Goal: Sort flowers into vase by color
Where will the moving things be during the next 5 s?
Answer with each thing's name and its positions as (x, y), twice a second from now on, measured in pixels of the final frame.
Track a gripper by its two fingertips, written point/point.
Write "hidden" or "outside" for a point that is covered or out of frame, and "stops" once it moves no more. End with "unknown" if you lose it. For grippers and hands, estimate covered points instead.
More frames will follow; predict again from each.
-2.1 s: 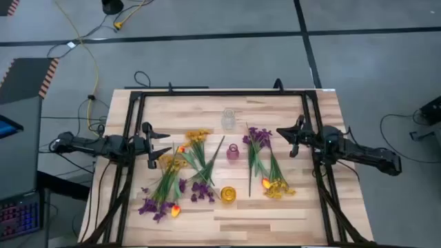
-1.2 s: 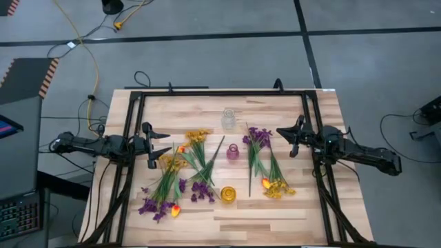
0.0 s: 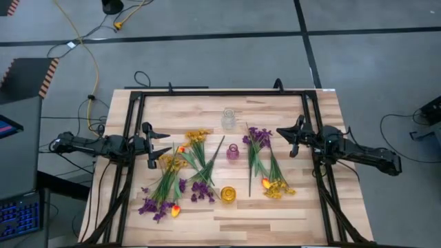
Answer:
robot's left gripper: (171, 137)/(172, 148) (171, 136)/(172, 147) (170, 136)/(172, 145) (171, 129)/(173, 137) (180, 127)/(184, 134) (186, 132)/(193, 138) (186, 145)/(194, 147) (189, 148)/(197, 149) (193, 150)/(202, 151) (195, 150)/(204, 151) (198, 148)/(201, 149)

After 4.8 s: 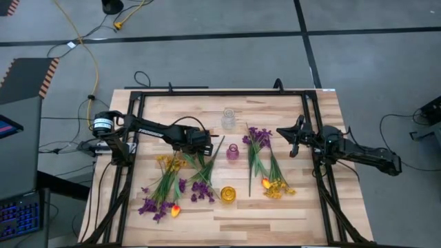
yellow flower bunch: (199, 147) (203, 143) (205, 131) (207, 119) (211, 104) (216, 88) (223, 86) (229, 89) (235, 95) (237, 98) (238, 101)
robot's left gripper: (196, 149)/(202, 150) (201, 146)/(202, 146) (205, 138)/(206, 138) (201, 122)/(201, 122) (203, 102)/(203, 102) (214, 92)/(214, 93) (224, 89)/(224, 90) (226, 91)/(226, 92) (230, 97)/(230, 98) (233, 99)/(234, 101) (232, 98)/(236, 104)

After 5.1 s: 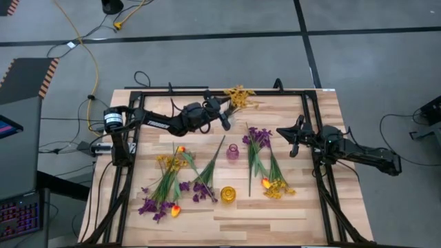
robot's left gripper: (232, 98)/(236, 105) (227, 100)/(233, 107) (221, 104)/(226, 111) (209, 114)/(212, 122) (199, 116)/(202, 125) (198, 117)/(202, 126) (196, 119)/(200, 127) stops
robot's right gripper: (276, 130)/(277, 129) (276, 130)/(277, 129) (276, 131)/(277, 128) (277, 134)/(279, 124) (281, 137)/(281, 125) (276, 147)/(275, 135) (272, 153)/(276, 143) (270, 158)/(278, 151) (268, 168)/(277, 161) (270, 171)/(279, 165) (273, 173)/(279, 167)

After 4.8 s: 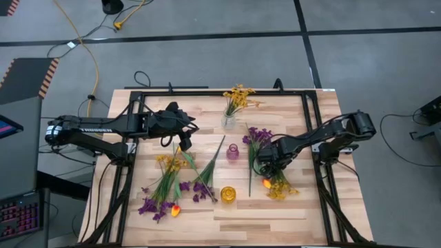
yellow flower bunch: (278, 178) (284, 176) (289, 175) (293, 170) (294, 156) (288, 140) (279, 125) (271, 120) (263, 121) (258, 123) (250, 125)
purple flower bunch: (256, 150) (253, 153) (251, 155) (248, 158) stops
orange tulip: (258, 161) (256, 164) (254, 166) (248, 170) (240, 173) stops
robot's left gripper: (195, 120)/(199, 128) (195, 120)/(199, 128) (195, 120)/(199, 129) (199, 124)/(201, 133) (200, 124)/(202, 133) (200, 125)/(202, 133) (201, 125)/(203, 134) (216, 128)/(218, 137) (229, 128)/(230, 136) (230, 128)/(231, 137) (230, 132)/(231, 141)
robot's right gripper: (272, 173)/(280, 166) (276, 172)/(278, 170) (284, 170)/(285, 168) (281, 171)/(281, 170) (288, 159)/(288, 158) (281, 146)/(280, 145) (272, 128)/(271, 127) (261, 121)/(260, 121) (255, 124)/(254, 124) (252, 126)/(251, 125) (241, 131)/(240, 131)

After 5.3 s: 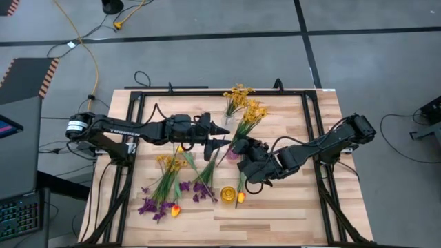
yellow flower bunch: (246, 126) (245, 125) (243, 125) (243, 125) (243, 124) (242, 122) (238, 114) (235, 98) (234, 93) (234, 92) (229, 93)
robot's left gripper: (230, 133)/(231, 141) (229, 134)/(230, 141) (231, 134)/(233, 142) (235, 138)/(236, 145) (235, 140)/(235, 141) (235, 136)/(235, 137) (233, 125)/(234, 127) (232, 108)/(233, 109) (235, 101)/(236, 102) (236, 99)/(236, 100) (231, 98)/(232, 99)
robot's right gripper: (238, 133)/(237, 133) (237, 131)/(237, 131) (235, 133)/(234, 133) (235, 133)/(234, 133) (235, 134)/(233, 133) (235, 137)/(233, 132) (236, 145)/(237, 137) (255, 136)/(261, 127) (276, 122)/(285, 116) (274, 126)/(283, 122) (275, 127)/(283, 123)

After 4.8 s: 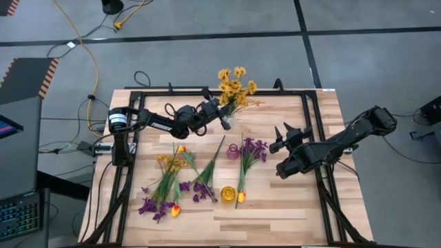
yellow flower bunch: (234, 92) (222, 94) (226, 94) (234, 94) (235, 95) (237, 97) (237, 99) (234, 99) (229, 99) stops
robot's left gripper: (235, 98)/(235, 99) (225, 102)/(226, 103) (231, 100)/(231, 101) (235, 101)/(236, 102) (237, 103)/(238, 104) (235, 103)/(237, 105) (236, 104)/(237, 106) (230, 101)/(236, 106) (224, 101)/(232, 107) (220, 104)/(227, 110) (207, 106)/(213, 114)

